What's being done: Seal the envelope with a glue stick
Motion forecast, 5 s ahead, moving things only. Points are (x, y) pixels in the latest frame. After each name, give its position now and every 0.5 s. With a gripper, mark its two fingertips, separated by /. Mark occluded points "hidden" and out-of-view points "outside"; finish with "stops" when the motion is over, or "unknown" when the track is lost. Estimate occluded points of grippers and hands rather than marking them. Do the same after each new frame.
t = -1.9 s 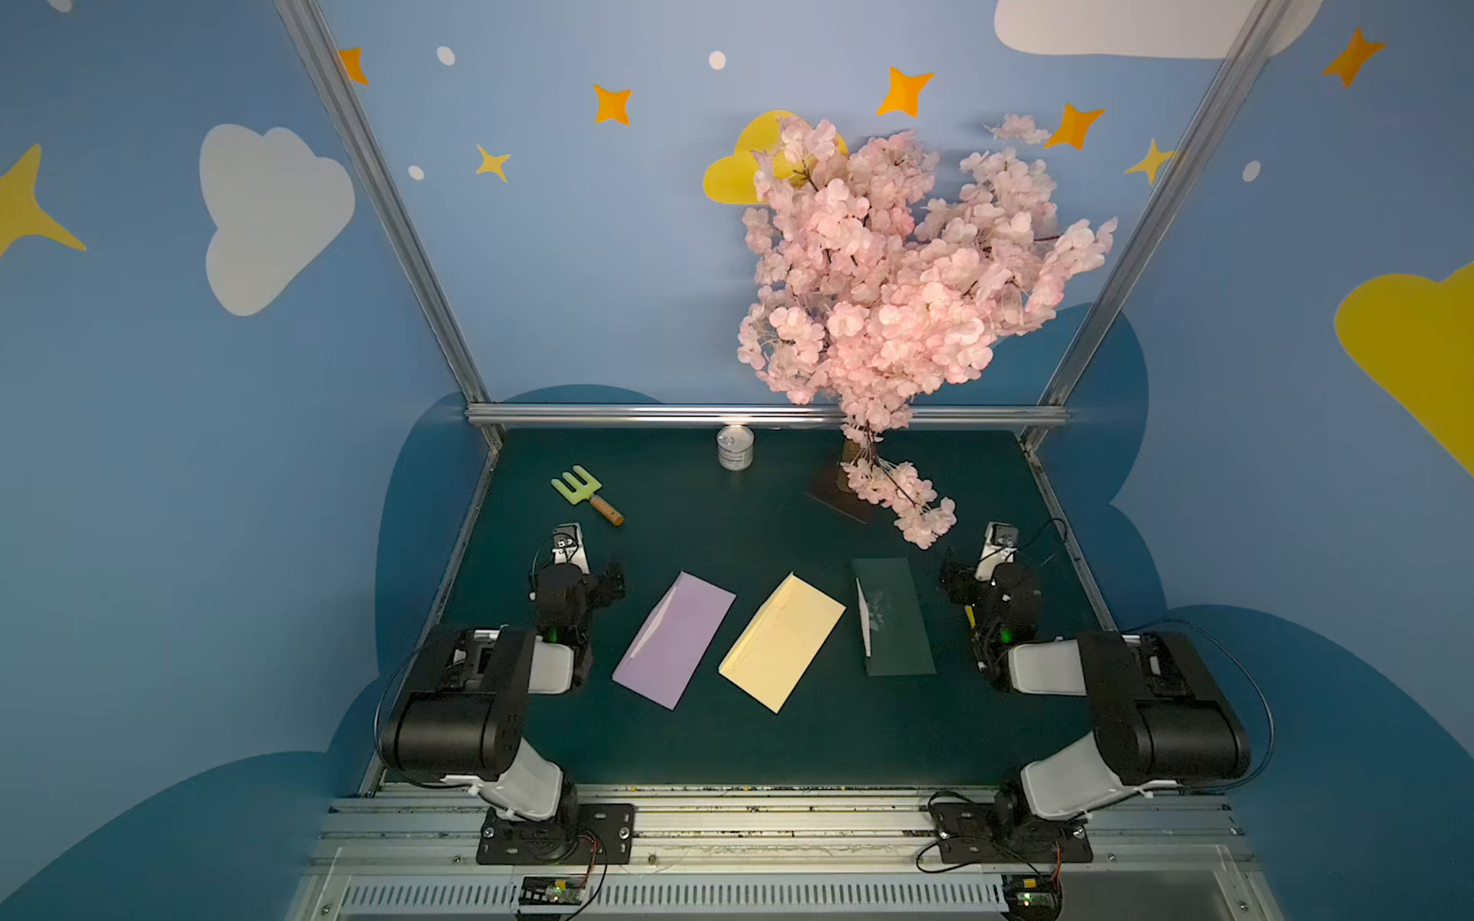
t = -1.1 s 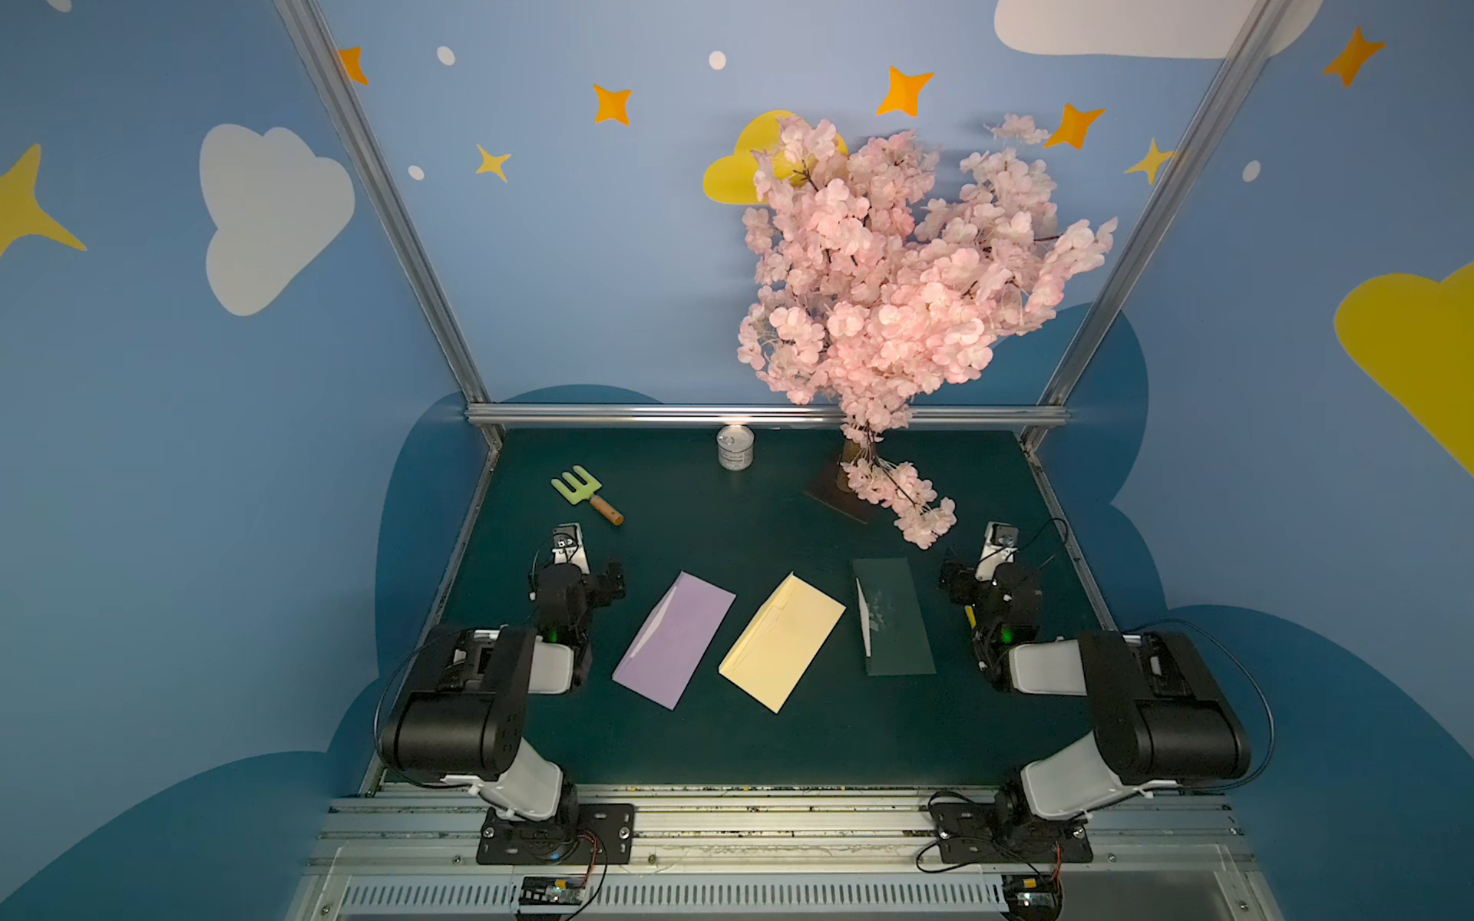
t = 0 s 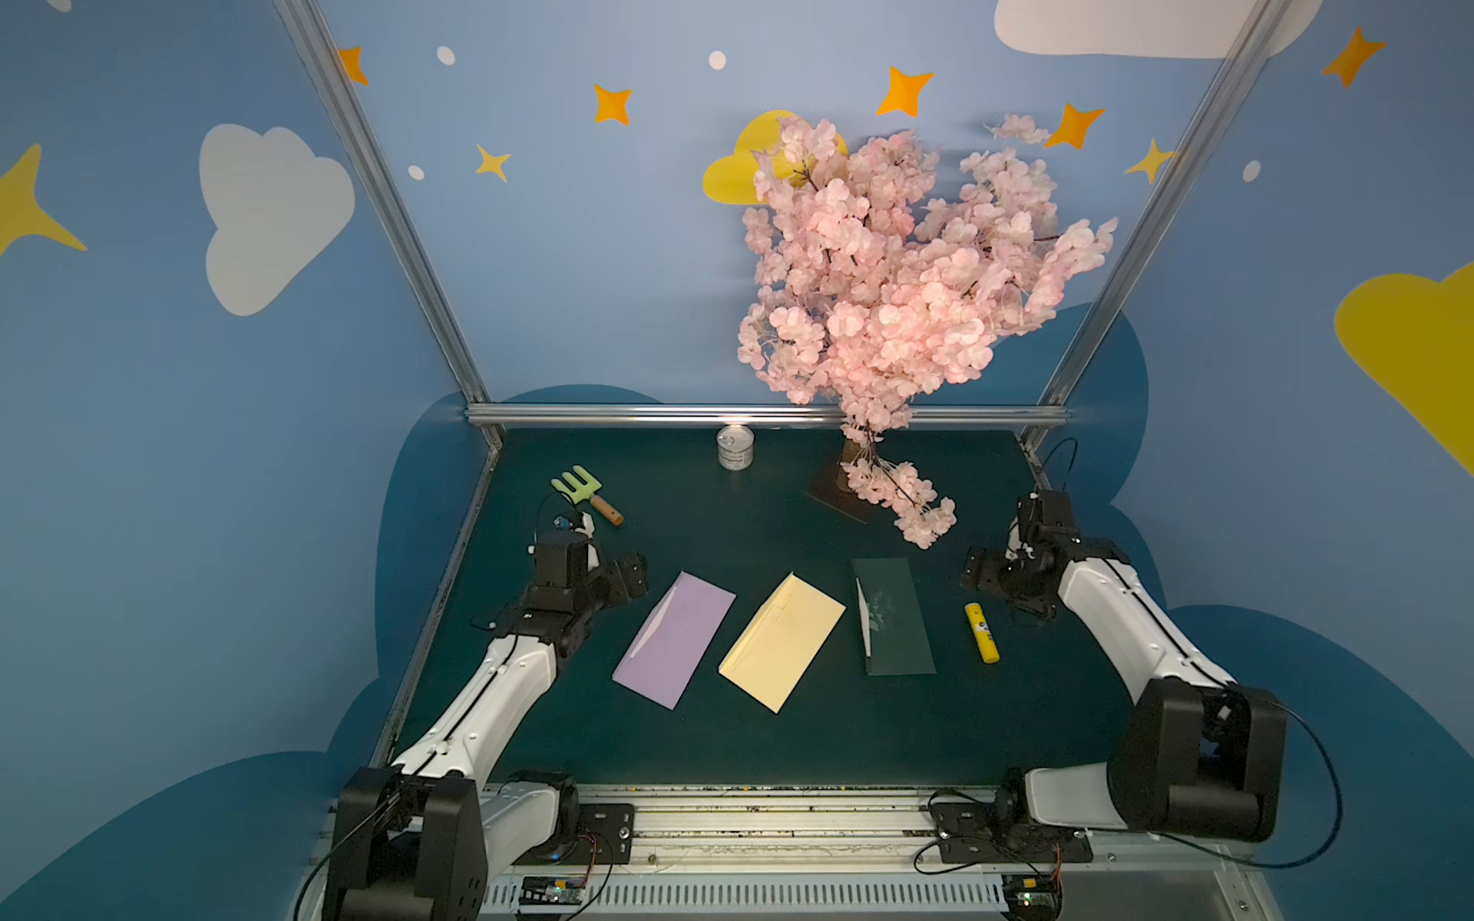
yellow glue stick: (981, 631) (981, 631) (976, 633) (973, 632) (970, 629) (944, 592) (880, 601) (831, 556) (812, 536) (804, 543) (797, 546)
yellow glue stick cap: (988, 652) (988, 652) (981, 653) (969, 652) (960, 646) (931, 610) (865, 623) (813, 577) (795, 557) (785, 569) (778, 569)
left gripper: (645, 578)/(638, 557) (670, 596)/(663, 577) (679, 599)/(674, 583) (683, 599)/(678, 583) (693, 593)/(689, 579) (751, 581)/(748, 569) (818, 626)/(818, 618) (826, 616)/(826, 609) (809, 586)/(806, 577) (808, 580)/(804, 571) (799, 576)/(795, 566)
right gripper: (963, 573)/(981, 557) (961, 602)/(990, 599) (960, 619)/(988, 620) (962, 620)/(984, 627) (963, 616)/(982, 627) (937, 589)/(950, 586) (868, 605)/(883, 598) (821, 560)/(835, 554) (801, 543)/(815, 536) (790, 548)/(804, 541) (781, 553)/(799, 543)

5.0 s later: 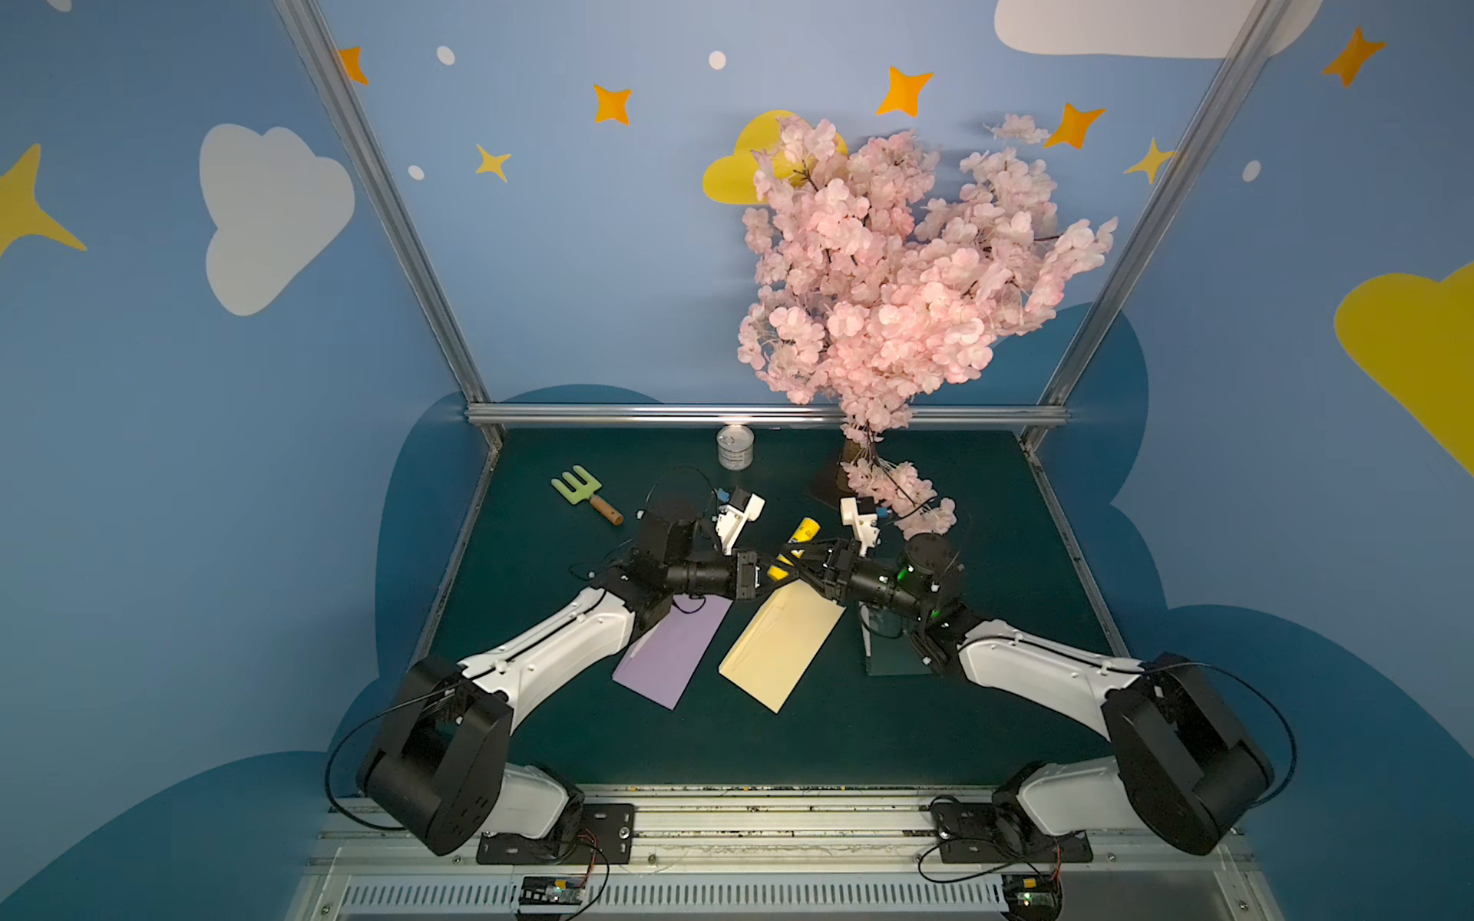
yellow glue stick: (797, 546) (799, 550) (806, 557) (804, 557) (801, 553) (799, 553) (801, 554) (800, 558) (804, 573) (806, 567) (841, 557)
yellow glue stick cap: (778, 569) (781, 573) (788, 583) (788, 583) (785, 578) (785, 578) (787, 580) (786, 583) (787, 597) stops
left gripper: (799, 576)/(795, 566) (799, 583)/(792, 569) (806, 589)/(797, 573) (806, 589)/(797, 573) (804, 585)/(795, 571) (804, 585)/(797, 573) (802, 588)/(795, 577) (800, 591)/(793, 579) (806, 602)/(797, 592) stops
right gripper: (781, 553)/(799, 543) (797, 546)/(811, 534) (797, 534)/(825, 527) (795, 534)/(822, 527) (797, 534)/(820, 527) (792, 539)/(813, 532) (794, 540)/(813, 534) (793, 544)/(812, 537) (806, 561)/(821, 551) (803, 552)/(821, 546) (838, 546)/(857, 538)

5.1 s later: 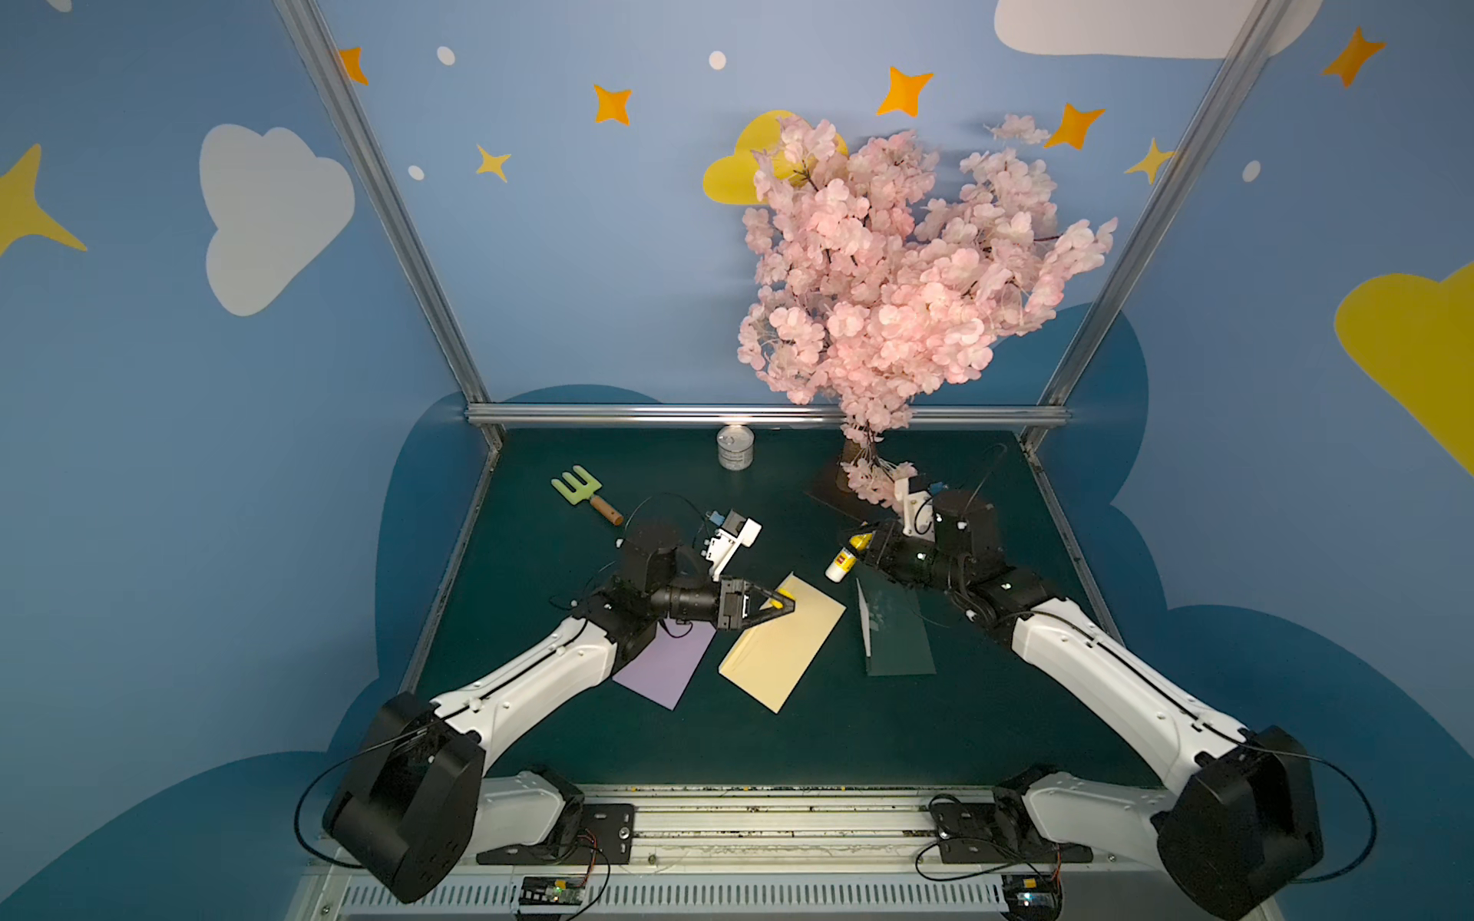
yellow glue stick: (850, 555) (871, 570) (898, 591) (915, 620) (928, 635) (934, 638) (934, 632) (933, 625) (929, 617) (912, 606) (900, 622)
yellow glue stick cap: (778, 603) hidden hidden hidden hidden hidden hidden hidden (845, 670) stops
left gripper: (795, 608)/(788, 596) (816, 639)/(809, 629) (841, 667)/(831, 658) (854, 677)/(841, 666) (866, 677)/(846, 660) (874, 677)/(851, 655) (878, 665)/(859, 644) (882, 650)/(867, 632) (887, 639)/(876, 622) (898, 642)/(889, 626) (907, 640)/(898, 624)
right gripper: (848, 546)/(866, 536) (869, 560)/(886, 555) (894, 582)/(912, 577) (909, 606)/(930, 603) (923, 621)/(944, 615) (928, 624)/(950, 617) (928, 621)/(949, 614) (928, 618)/(946, 611) (925, 612)/(941, 605) (907, 601)/(926, 592) (894, 610)/(914, 606)

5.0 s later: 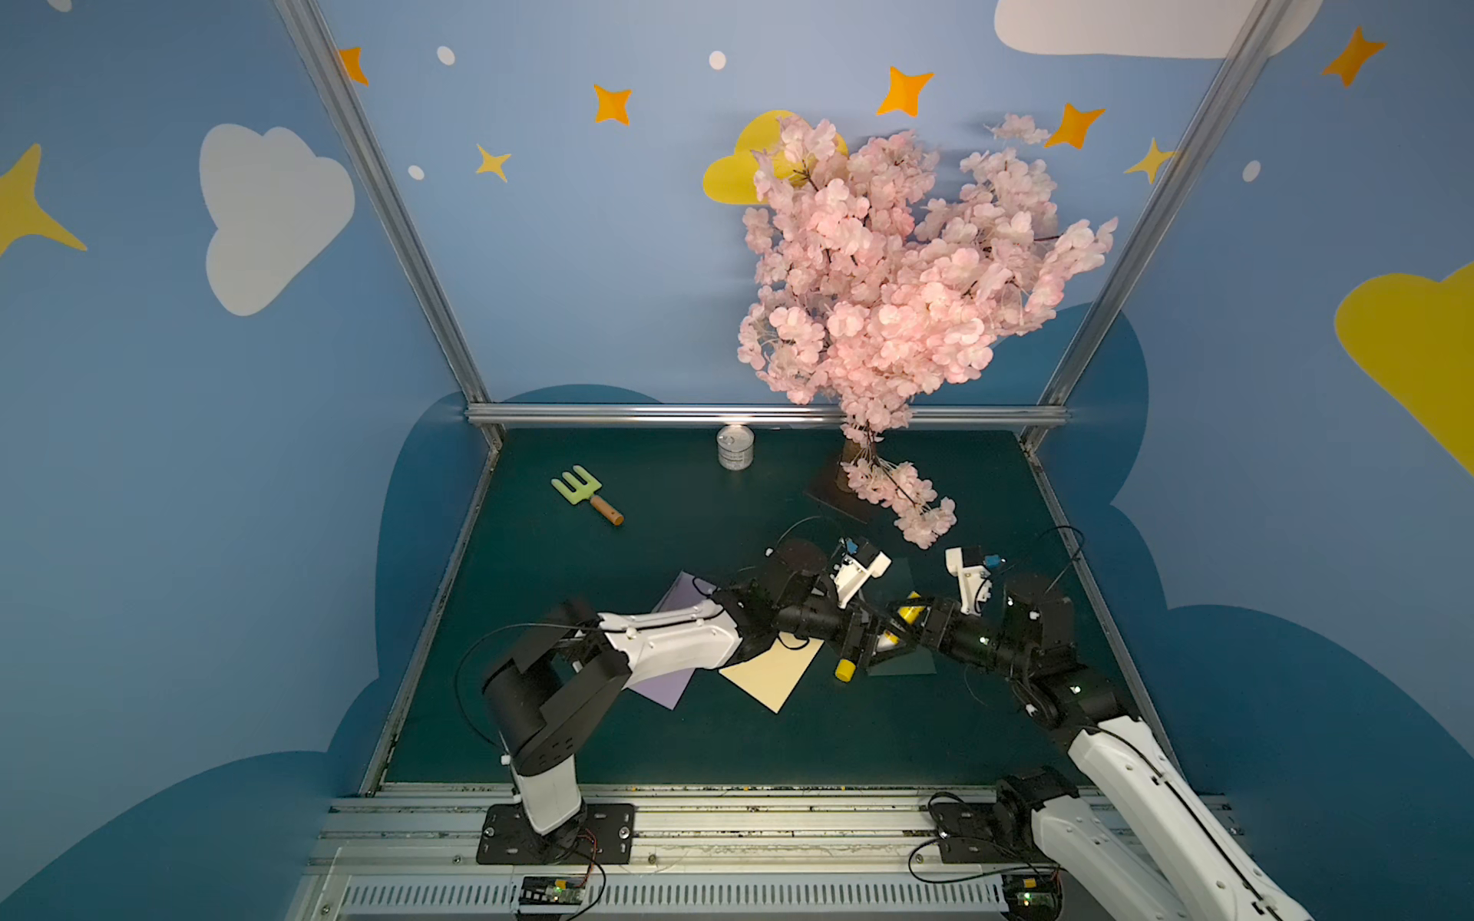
left gripper: (907, 640)/(898, 624) (910, 642)/(898, 624) (904, 647)/(891, 628) (900, 647)/(887, 629) (900, 643)/(887, 627) (901, 645)/(887, 629) (902, 649)/(889, 633) (900, 657)/(888, 641) (896, 659)/(882, 645) stops

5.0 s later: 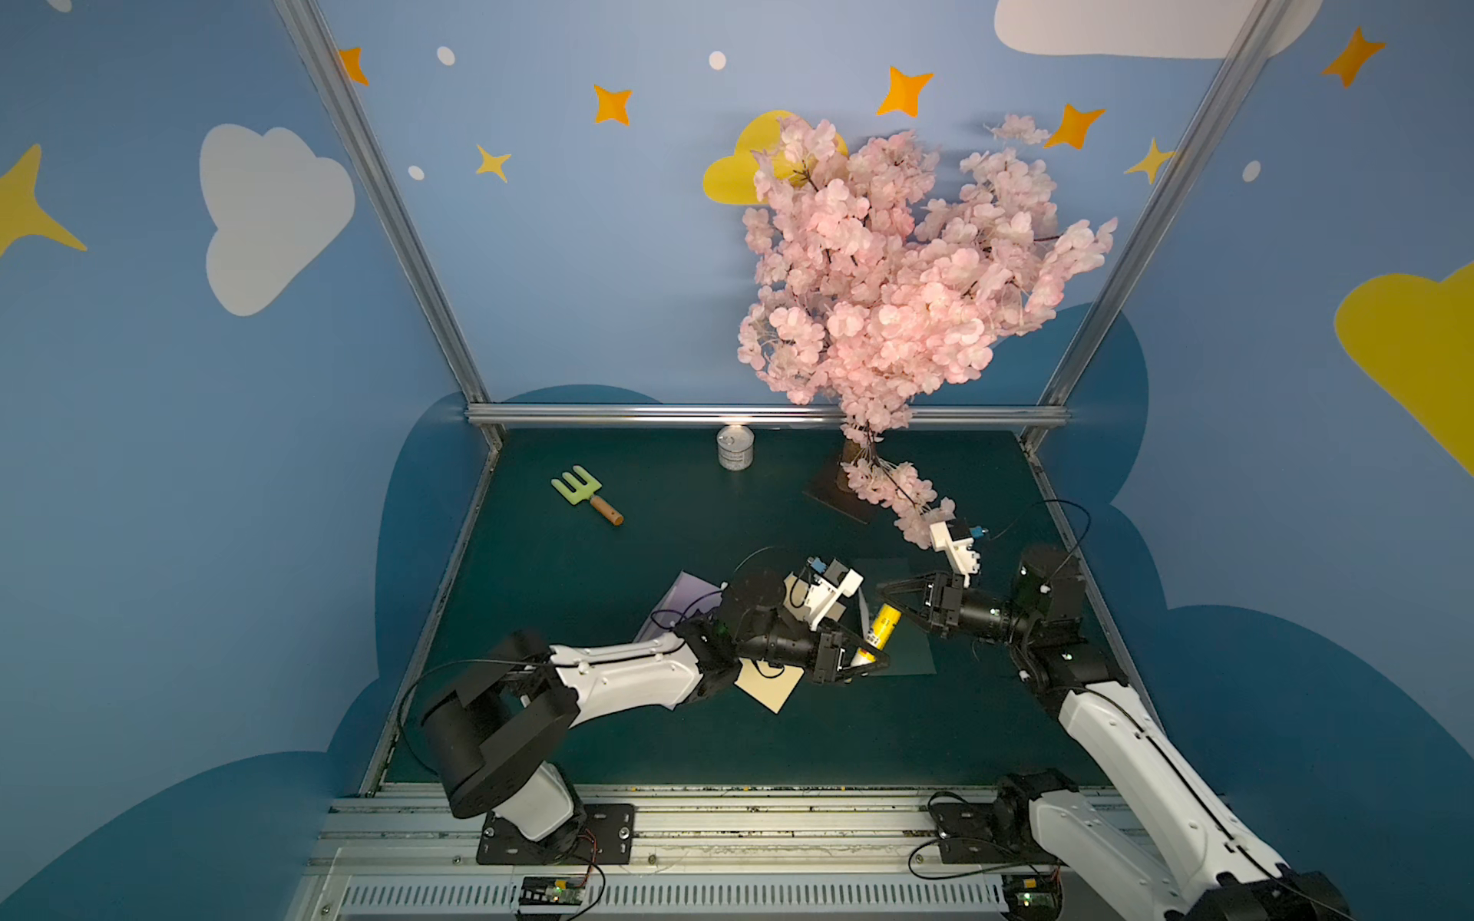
yellow glue stick: (882, 629) (878, 624) (875, 624) (865, 612) (863, 610) (866, 612) (868, 615) (868, 616) (864, 617) (862, 601) (877, 612)
left gripper: (887, 661)/(875, 645) (887, 654)/(873, 638) (884, 652)/(871, 638) (878, 635)/(864, 621) (877, 631)/(864, 616) (880, 635)/(867, 619) (882, 638)/(870, 622) (881, 638)/(868, 625) (877, 635)/(864, 624) (874, 621)/(862, 606) (889, 635)/(876, 619)

